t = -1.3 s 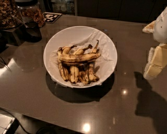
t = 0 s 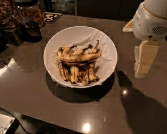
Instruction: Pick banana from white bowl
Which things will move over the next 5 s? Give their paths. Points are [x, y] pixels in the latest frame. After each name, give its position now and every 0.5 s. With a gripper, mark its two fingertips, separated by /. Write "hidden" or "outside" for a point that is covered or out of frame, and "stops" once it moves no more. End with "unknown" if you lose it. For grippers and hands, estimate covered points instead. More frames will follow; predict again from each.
robot gripper: [139, 77]/[123, 30] [130, 80]/[113, 31] [120, 84]/[102, 33] [112, 86]/[91, 35] [99, 83]/[79, 40] [91, 78]/[74, 43] [86, 74]/[71, 44] [86, 73]/[73, 46] [87, 75]/[75, 51] [86, 72]/[77, 53] [84, 68]/[78, 56]

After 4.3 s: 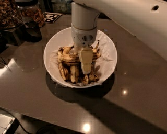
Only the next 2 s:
robot gripper: [86, 74]/[76, 52] [85, 70]/[78, 55] [83, 66]/[79, 58] [84, 67]/[79, 58] [88, 69]/[82, 59]

